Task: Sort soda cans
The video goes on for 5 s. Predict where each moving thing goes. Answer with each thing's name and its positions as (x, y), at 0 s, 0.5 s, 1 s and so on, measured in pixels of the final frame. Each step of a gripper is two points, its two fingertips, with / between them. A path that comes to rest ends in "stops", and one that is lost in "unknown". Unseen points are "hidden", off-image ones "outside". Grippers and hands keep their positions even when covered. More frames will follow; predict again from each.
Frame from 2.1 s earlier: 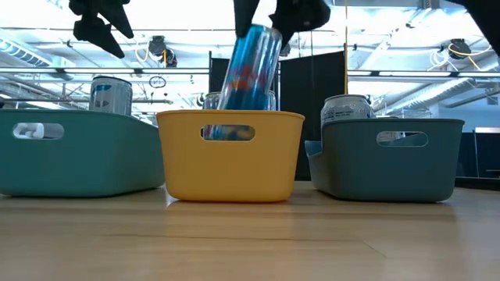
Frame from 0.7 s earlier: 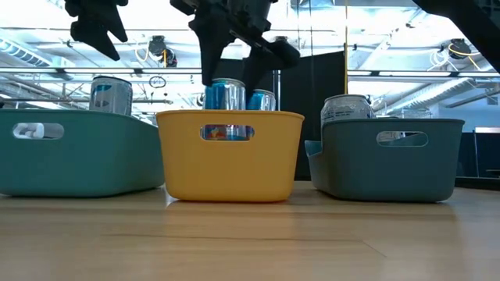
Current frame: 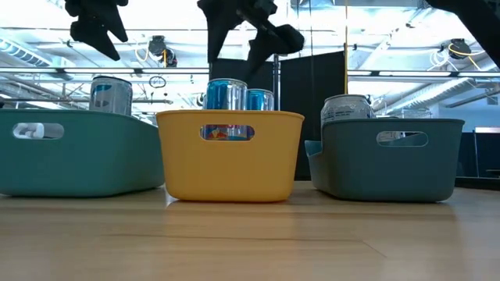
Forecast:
robot's left gripper: (118, 59)/(126, 41) (119, 58)/(126, 40) (121, 57)/(129, 39) (122, 57)/(130, 38) (122, 57)/(130, 38) (112, 45)/(102, 11) (94, 27)/outside (94, 27)/outside (84, 23)/outside (87, 24)/outside (88, 24)/outside
robot's right gripper: (215, 77)/(244, 90) (273, 4)/(301, 23) outside outside/(318, 3) outside/(338, 2) outside outside outside outside outside outside

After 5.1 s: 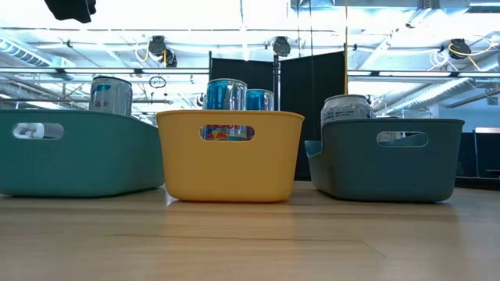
white and blue Celsius can: hidden hidden (402, 69) (372, 84) (342, 98) (329, 104) (333, 104) stops
robot's right gripper: outside outside outside/(368, 38) (346, 59)/(341, 78) (320, 66)/(320, 80) (313, 60)/(315, 79) (322, 52)/(321, 78) (316, 8)/(322, 44) outside outside outside

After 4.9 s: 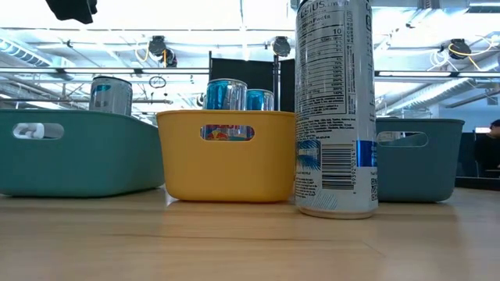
white and blue Celsius can: hidden hidden hidden hidden hidden (476, 62) (443, 81) (411, 100) (386, 116) (392, 117) (398, 119)
robot's left gripper: (92, 22)/outside (99, 25)/outside (100, 24)/outside (102, 21)/outside (105, 16)/outside stops
robot's right gripper: outside outside outside outside outside outside outside outside/(416, 32) outside/(408, 38) outside/(419, 37) outside

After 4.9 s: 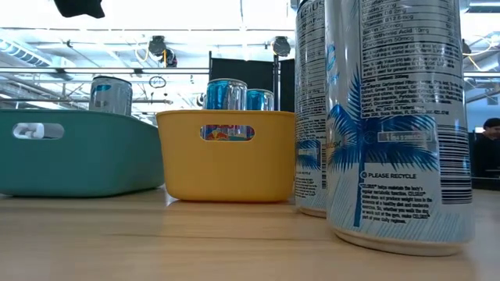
robot's left gripper: (104, 16)/outside (105, 17)/outside (108, 19)/outside (126, 27)/outside (166, 38)/outside (107, 45)/(143, 15) outside outside outside stops
robot's right gripper: outside/(414, 1) outside outside outside outside/(467, 18) outside/(498, 18) outside outside outside outside/(489, 7) outside/(489, 7)

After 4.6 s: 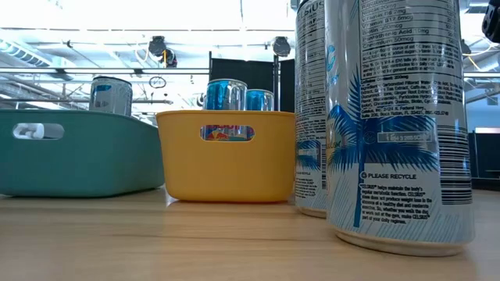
robot's left gripper: outside outside outside outside outside outside outside outside outside outside (187, 27)/outside

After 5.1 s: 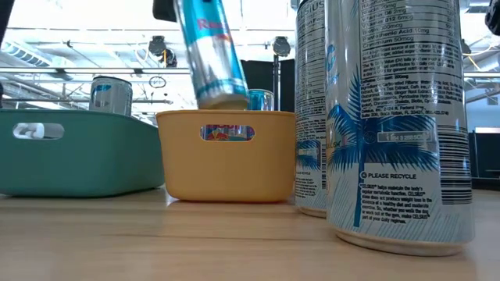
blue and silver Red Bull can: (227, 138) (222, 138) stops
blue and silver Red Bull can: (211, 48) (236, 78) (256, 105) (256, 119) (256, 131) (256, 136) stops
robot's left gripper: (195, 32)/outside (234, 57)/(250, 31) (244, 75)/(251, 61) (250, 92)/(254, 82) (251, 94)/(257, 84) (240, 91)/(246, 78) (220, 48)/(223, 27) (224, 11)/outside outside outside outside
robot's right gripper: outside/(493, 11) outside outside outside outside outside outside outside outside outside outside/(474, 11)

